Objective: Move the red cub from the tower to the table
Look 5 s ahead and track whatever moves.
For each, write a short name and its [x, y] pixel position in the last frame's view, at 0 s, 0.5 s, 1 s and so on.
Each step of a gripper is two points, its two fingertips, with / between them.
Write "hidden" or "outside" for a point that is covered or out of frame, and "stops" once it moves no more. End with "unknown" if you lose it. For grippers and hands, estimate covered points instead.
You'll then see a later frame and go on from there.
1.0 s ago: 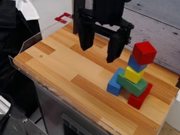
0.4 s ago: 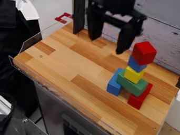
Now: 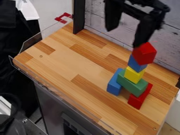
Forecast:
red cube: [144, 53] [144, 53] [144, 53] [144, 53] [144, 53] [143, 52] [141, 43] [109, 20] [90, 38] [81, 52] [80, 55]
black robot gripper: [111, 30]/[137, 47] [139, 34]/[163, 53] [141, 40]/[164, 58] [137, 42]/[160, 58] [133, 43]/[155, 59] [133, 48]/[150, 60] [132, 41]/[148, 50] [99, 20]/[115, 26] [81, 38]/[95, 42] [73, 53]/[86, 56] [70, 54]/[86, 57]

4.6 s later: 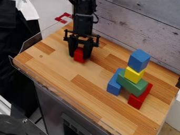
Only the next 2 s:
black robot gripper: [73, 56]/[85, 59] [70, 53]/[87, 57] [72, 49]/[91, 55] [80, 43]/[101, 51] [88, 37]/[111, 47]

